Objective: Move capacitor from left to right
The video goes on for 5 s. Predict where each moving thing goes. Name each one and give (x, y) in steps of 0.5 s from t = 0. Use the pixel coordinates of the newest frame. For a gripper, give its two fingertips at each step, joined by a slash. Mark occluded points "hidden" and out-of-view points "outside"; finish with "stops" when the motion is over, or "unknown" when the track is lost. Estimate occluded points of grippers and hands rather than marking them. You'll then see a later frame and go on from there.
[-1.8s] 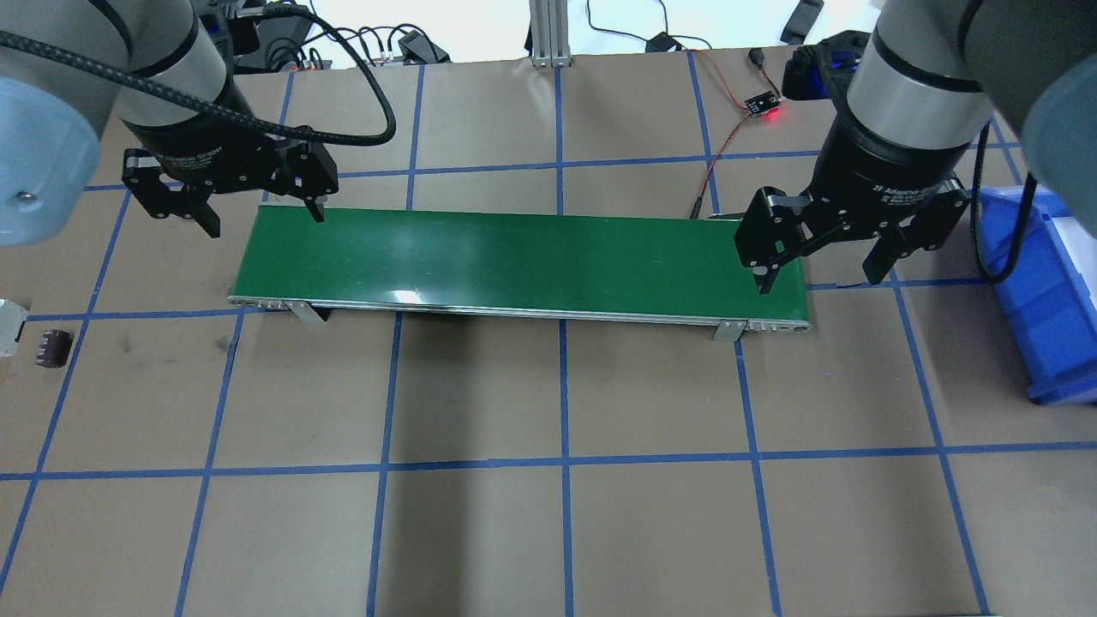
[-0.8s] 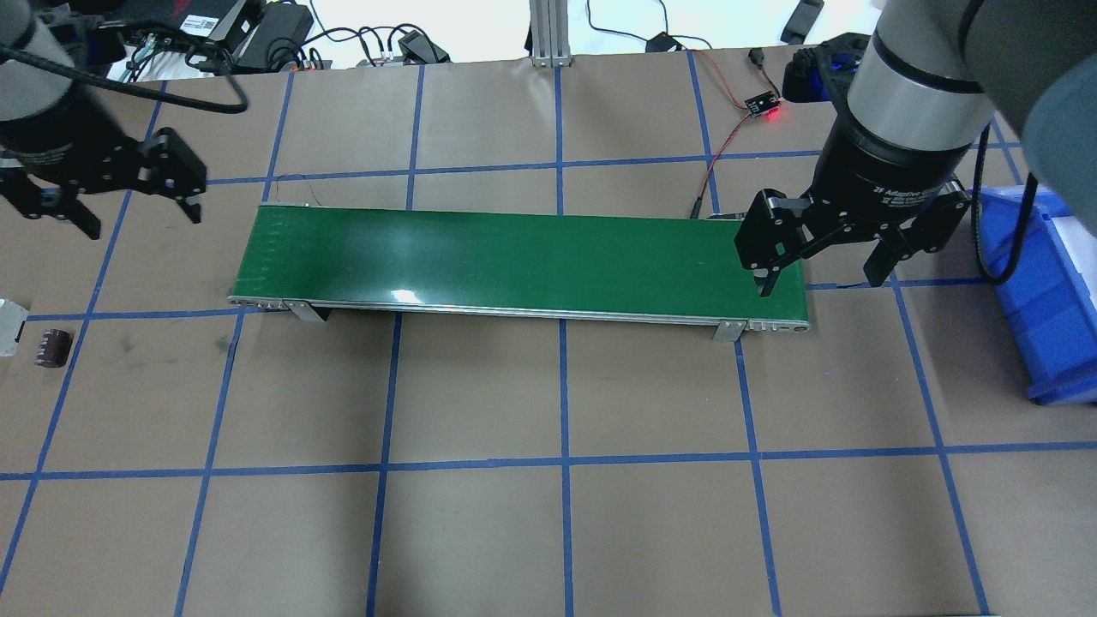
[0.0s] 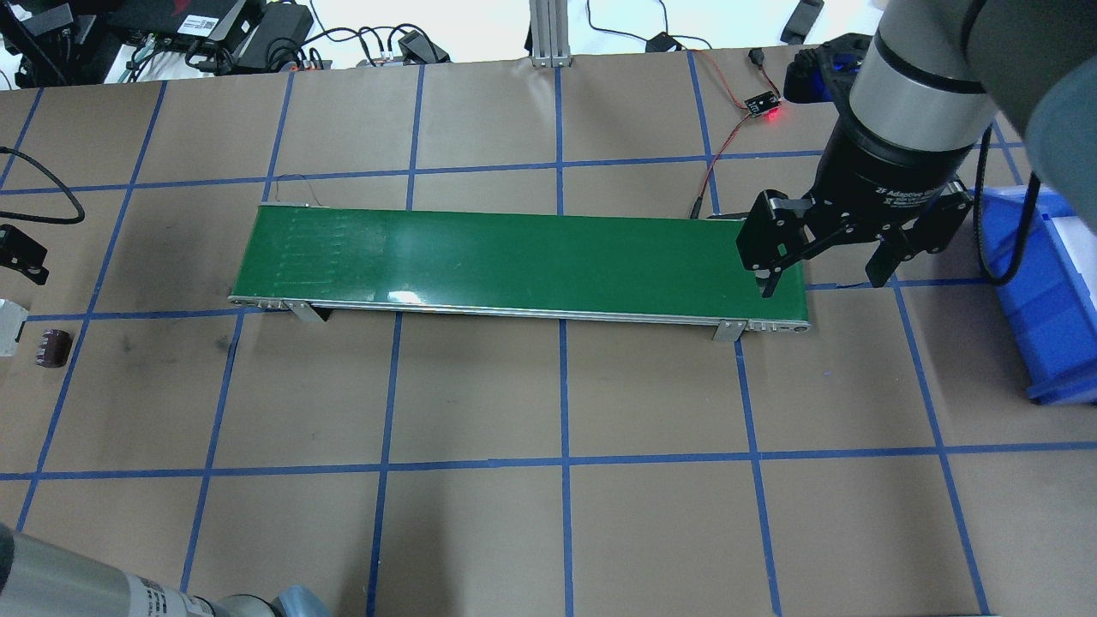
dark cylindrical capacitor: (53, 348) (53, 348) (53, 348) (53, 348) (53, 348) (53, 348) (51, 347) (41, 339) (117, 288) (208, 266) (252, 254)
robot's left gripper: outside/(41, 279) outside/(58, 311) (22, 328)/(80, 332) (23, 342)/(80, 346) (26, 346)/(80, 350) (40, 349)/(75, 352) (46, 350)/(67, 352) (29, 334)/(51, 336) (116, 279)/(140, 279) (223, 264)/(247, 265) (250, 248)/(273, 251)

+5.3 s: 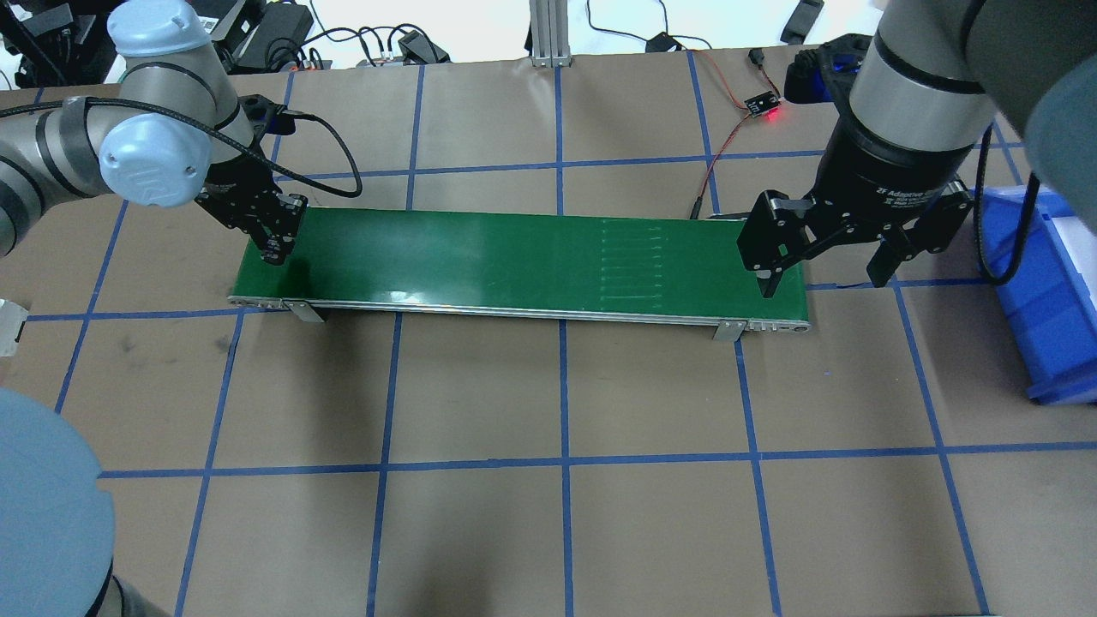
dark cylindrical capacitor: (274, 247) (281, 243) (290, 238) (305, 236) (343, 235) (380, 235) (408, 236) (436, 236) (465, 237) (486, 238) (519, 239)
robot's left gripper: (268, 246)/(290, 249) (272, 243)/(294, 246) (274, 228)/(296, 231) (274, 221)/(312, 224) (254, 222)/(319, 223) (237, 219)/(316, 226) (259, 224)/(342, 226) (229, 208)/(316, 214) (232, 198)/(319, 201) (239, 197)/(326, 198) (241, 198)/(327, 199)
robot's right gripper: (767, 290)/(868, 280) (765, 286)/(866, 277) (761, 284)/(860, 275) (731, 230)/(818, 222) (712, 209)/(787, 202) (709, 221)/(777, 216) (693, 232)/(753, 234) stops

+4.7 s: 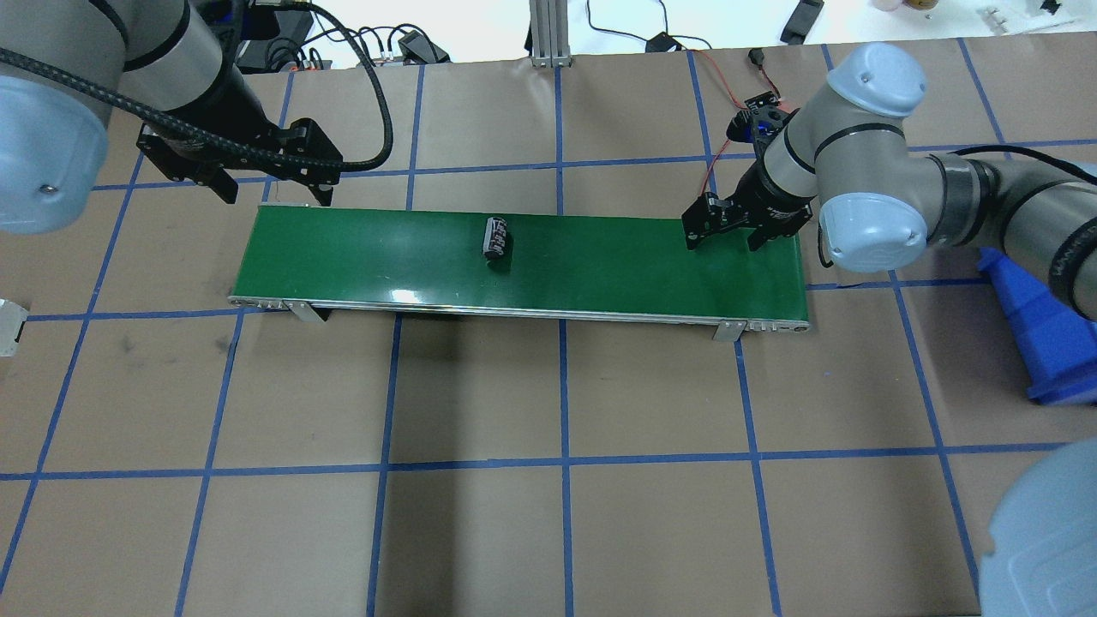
dark cylindrical capacitor: (495, 238) (537, 239) (567, 240) (592, 241) (627, 243) (665, 245) (704, 244) (743, 229) (797, 210) (946, 183) (1074, 198)
robot's right gripper: (694, 238)/(752, 239) (694, 238)/(751, 239) (691, 237)/(748, 239) (685, 235)/(743, 241) (675, 236)/(733, 244) (672, 238)/(731, 245) (681, 241)/(739, 247) (722, 246)/(746, 247) (780, 212)/(804, 207) (938, 182)/(961, 170) outside

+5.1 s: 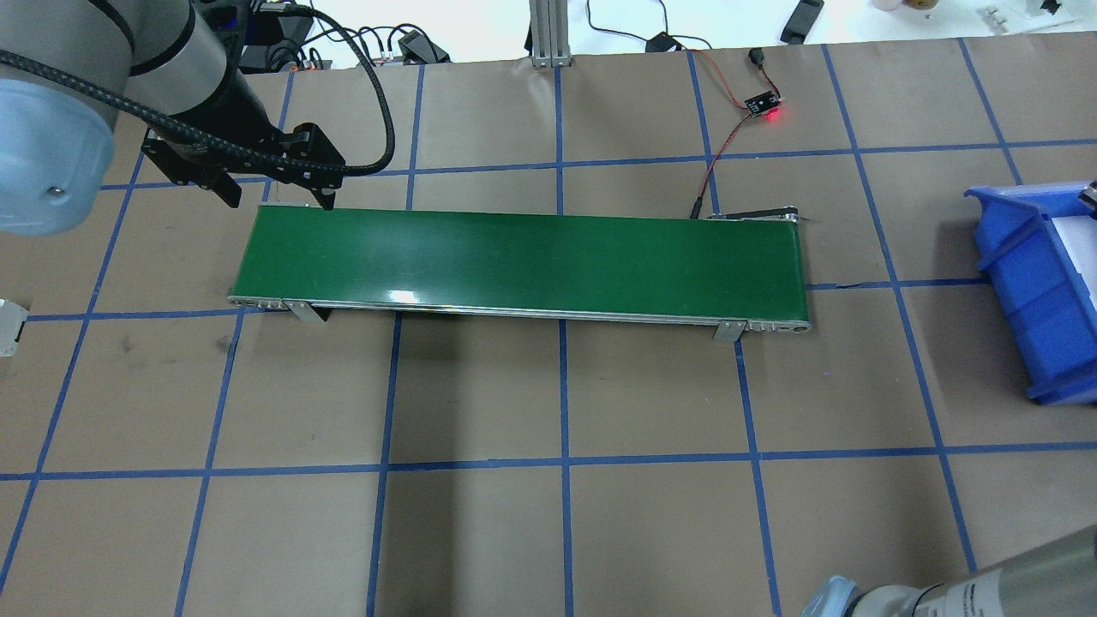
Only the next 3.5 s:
dark cylindrical capacitor: (1094, 202) (1090, 247) (1088, 267) stops
robot's right gripper: outside outside outside (1092, 220)/outside (915, 196)/(991, 172) (749, 209)/(836, 191) (733, 212)/(821, 194) (722, 214)/(811, 199)

